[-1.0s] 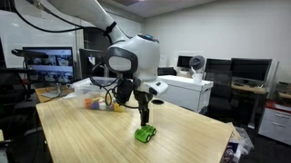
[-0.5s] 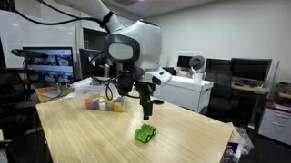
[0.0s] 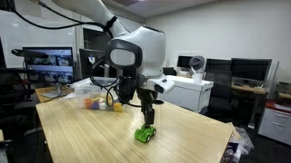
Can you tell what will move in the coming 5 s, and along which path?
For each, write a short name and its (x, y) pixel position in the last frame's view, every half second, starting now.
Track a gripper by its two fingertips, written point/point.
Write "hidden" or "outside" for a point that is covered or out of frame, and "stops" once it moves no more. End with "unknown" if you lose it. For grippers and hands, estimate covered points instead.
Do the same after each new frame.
green toy car: (145, 134) (145, 134) (145, 134) (145, 134) (145, 134) (146, 133) (149, 126) (150, 96) (139, 76) (125, 84) (110, 92)
gripper: (147, 128)/(143, 113) (149, 131)/(142, 116) (159, 131)/(146, 118) (157, 133)/(142, 123) (153, 142)/(136, 131) (152, 143)/(139, 135) (155, 137)/(142, 131) (158, 102)/(146, 99) (144, 73)/(134, 72) (121, 75)/(111, 74) (110, 85)/(99, 84)

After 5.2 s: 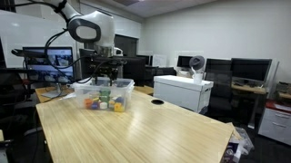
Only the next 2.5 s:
gripper: (110, 86)/(97, 84) (112, 84)/(96, 82) (118, 77)/(103, 74) (126, 77)/(114, 71) (129, 68)/(121, 61) (136, 63)/(132, 55)

